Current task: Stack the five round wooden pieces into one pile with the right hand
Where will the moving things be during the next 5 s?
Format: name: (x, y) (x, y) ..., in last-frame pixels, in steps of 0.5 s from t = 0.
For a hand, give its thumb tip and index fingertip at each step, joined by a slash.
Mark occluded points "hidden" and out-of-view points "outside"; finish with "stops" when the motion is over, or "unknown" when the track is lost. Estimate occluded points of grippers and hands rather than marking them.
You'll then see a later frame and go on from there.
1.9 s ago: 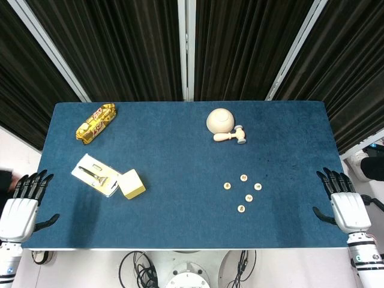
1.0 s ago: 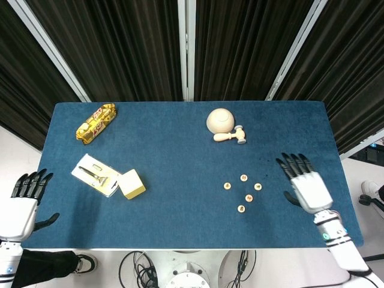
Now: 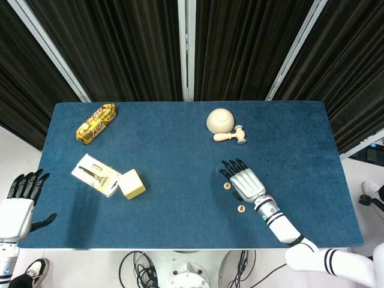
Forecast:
round wooden piece: (227, 186) (227, 186) (228, 187) (232, 184) (243, 178) stops
right robot hand: (233, 192)/(220, 171) (231, 193)/(222, 178) (230, 190)/(225, 181) (234, 187)/(230, 179) (245, 181)/(241, 172) (249, 181)/(245, 172) (248, 181)/(244, 172) (247, 181)/(243, 172) (257, 185)/(251, 172) (264, 190)/(258, 177) (261, 191)/(255, 179)

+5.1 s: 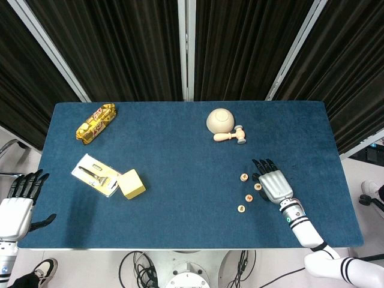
round wooden piece: (258, 187) (258, 187) (253, 179) (248, 176) stops
round wooden piece: (249, 198) (249, 198) (249, 198) (249, 198) (249, 198) (249, 198) (249, 198) (249, 198) (249, 198) (248, 195) (245, 185)
right robot hand: (260, 191)/(254, 179) (260, 191)/(256, 181) (255, 183)/(251, 174) (249, 180)/(246, 171) (247, 180)/(243, 171) (247, 180)/(242, 170) (248, 183)/(241, 169) (257, 203)/(247, 190) (253, 204)/(246, 193) (251, 199)/(246, 190) (248, 190)/(243, 180)

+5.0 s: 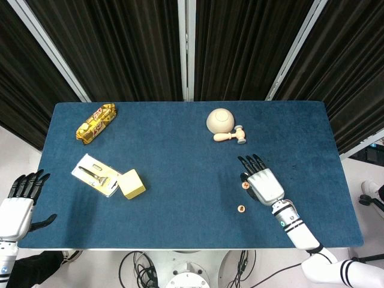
round wooden piece: (245, 185) (245, 176) stops
round wooden piece: (241, 209) (241, 209) (241, 209) (241, 209) (241, 209) (241, 209) (241, 209) (241, 209) (241, 208) (243, 199) (246, 179)
right robot hand: (248, 190)/(243, 180) (247, 180)/(243, 171) (248, 179)/(244, 171) (248, 179)/(244, 171) (248, 179)/(243, 170) (248, 186)/(236, 168) (249, 204)/(236, 190) (248, 213)/(237, 201) (245, 212)/(238, 203) (245, 203)/(239, 194) (248, 183)/(243, 174)

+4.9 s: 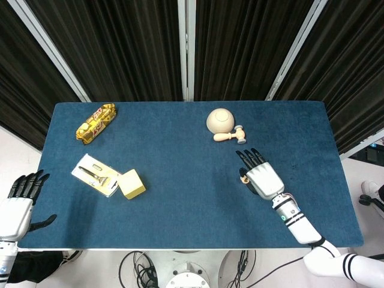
right robot hand: (248, 184)/(242, 175) (248, 180)/(244, 171) (249, 179)/(245, 170) (249, 179)/(245, 170) (249, 179)/(244, 170) (249, 179)/(242, 164) (253, 181)/(244, 163) (256, 183)/(248, 168) (255, 183)/(248, 170) (254, 183)/(248, 170) (251, 185)/(242, 171)

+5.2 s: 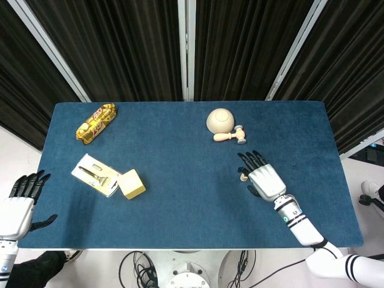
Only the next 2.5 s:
right robot hand: (248, 186)/(239, 171) (249, 194)/(239, 180) (250, 193)/(241, 179) (252, 192)/(242, 178) (252, 192)/(242, 178) (273, 191)/(263, 163)

